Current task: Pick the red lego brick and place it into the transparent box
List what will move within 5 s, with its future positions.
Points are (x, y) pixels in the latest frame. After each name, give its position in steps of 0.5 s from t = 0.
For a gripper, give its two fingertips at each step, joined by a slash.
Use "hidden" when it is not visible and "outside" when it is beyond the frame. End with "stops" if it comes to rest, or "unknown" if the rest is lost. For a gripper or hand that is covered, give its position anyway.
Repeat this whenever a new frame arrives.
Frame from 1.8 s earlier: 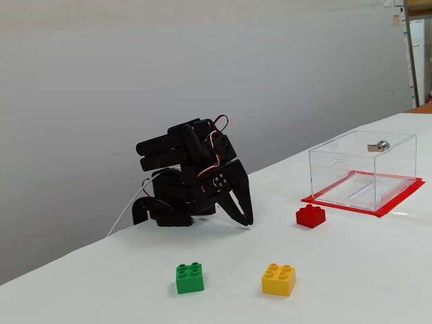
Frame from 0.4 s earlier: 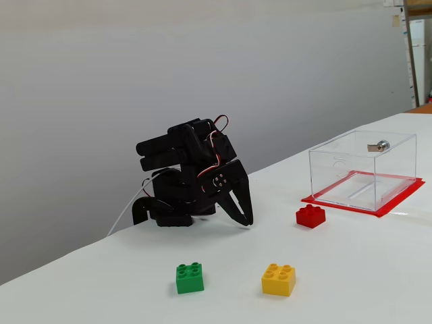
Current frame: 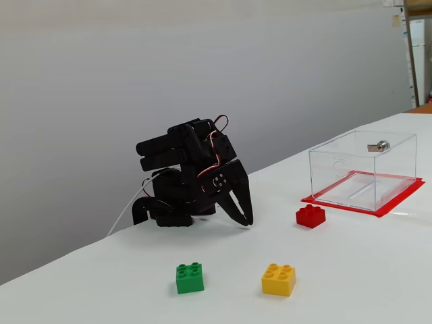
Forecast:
gripper: (234, 230)/(235, 230) (234, 230)/(235, 230) (242, 210)/(243, 210) (262, 194)/(262, 194) (273, 192)/(274, 192) (288, 205)/(289, 204) (295, 206)/(296, 205) (300, 208)/(319, 194) (303, 212)/(322, 197) (304, 218)/(323, 203) (305, 220)/(320, 205)

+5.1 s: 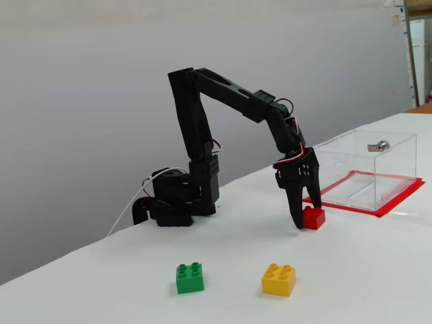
red lego brick: (312, 218) (314, 213) (305, 213) (305, 197) (316, 170) (329, 143) (342, 115) (348, 115) (358, 126) (360, 138) (376, 174)
gripper: (305, 220)/(319, 205) (305, 221)/(314, 212) (293, 221)/(300, 215) (297, 206)/(304, 200) (315, 150)/(320, 145) (337, 125)/(335, 121) (336, 124)/(331, 120) (338, 127)/(332, 124) (345, 143)/(339, 140) (343, 143)/(337, 140) (343, 143)/(332, 137)

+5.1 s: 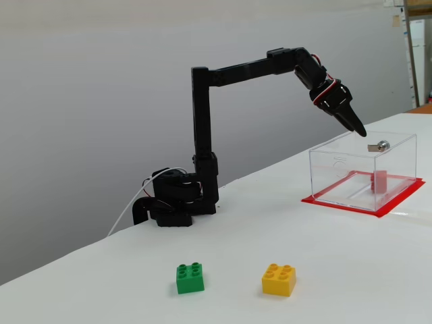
gripper: (343, 143)/(333, 138) (347, 126)/(347, 126) (332, 103)/(332, 103) (299, 70)/(299, 70) (269, 99)/(269, 99) (253, 146)/(253, 146) (262, 177)/(262, 177) (256, 209)/(256, 209) (251, 227)/(252, 227) (236, 229)/(236, 229) (236, 229)/(236, 229)

